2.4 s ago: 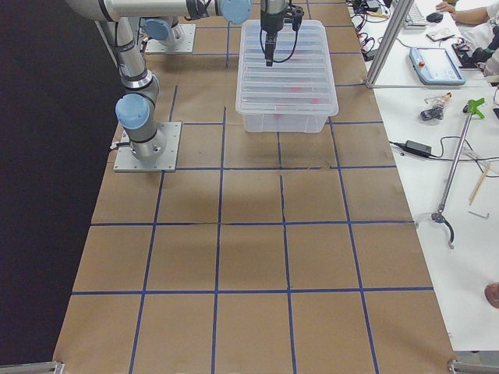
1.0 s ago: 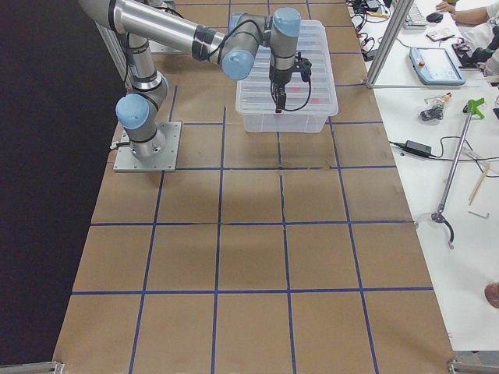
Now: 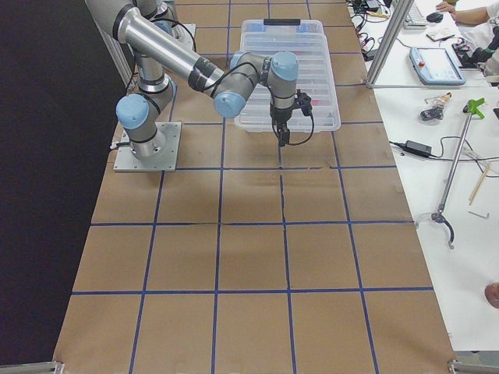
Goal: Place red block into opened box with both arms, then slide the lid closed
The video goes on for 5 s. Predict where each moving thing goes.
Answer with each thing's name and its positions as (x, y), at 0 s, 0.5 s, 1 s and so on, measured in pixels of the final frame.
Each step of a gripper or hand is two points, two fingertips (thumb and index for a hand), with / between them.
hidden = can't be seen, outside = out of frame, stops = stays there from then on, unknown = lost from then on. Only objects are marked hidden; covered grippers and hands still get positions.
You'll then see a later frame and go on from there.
clear ribbed plastic lid: (286, 80) (286, 89) (285, 99) stops
left gripper: (282, 146)/(282, 142) (283, 156)/(283, 152) (283, 166)/(283, 161) (280, 144)/(280, 139) (275, 101)/(275, 96) (272, 71)/(272, 67) (272, 59)/(272, 55) stops

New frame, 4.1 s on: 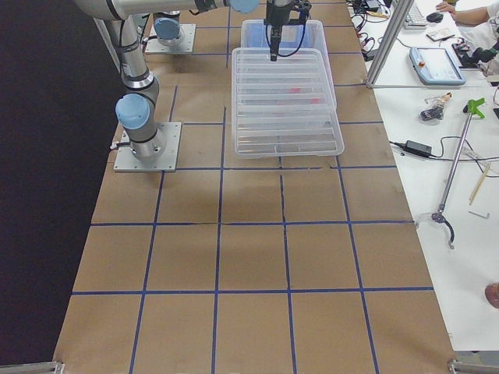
left gripper: (274, 62)/(274, 58) (273, 61)/(273, 57) (273, 60)/(273, 56) (273, 59)/(273, 55) (273, 60)/(273, 56) (275, 88)/(276, 84) (278, 118)/(279, 114) (279, 146)/(280, 141) (272, 160)/(274, 155) (265, 173)/(267, 168) (260, 185)/(261, 179)

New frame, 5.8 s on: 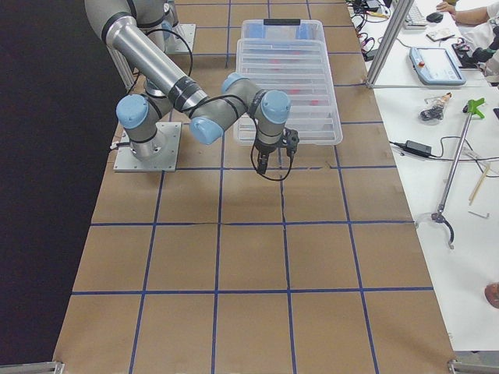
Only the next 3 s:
clear ribbed plastic lid: (286, 90) (285, 82) (284, 73) (283, 68) (282, 64) stops
left gripper: (260, 174)/(262, 168) (264, 161)/(265, 156) (267, 148)/(269, 143) (270, 134)/(272, 130) (274, 120)/(276, 116) (276, 96)/(277, 92) (278, 70)/(279, 67)
person's hand: (440, 10)/(436, 7) (456, 24)/(451, 23) (472, 37)/(465, 38) (478, 42)/(470, 44) stops

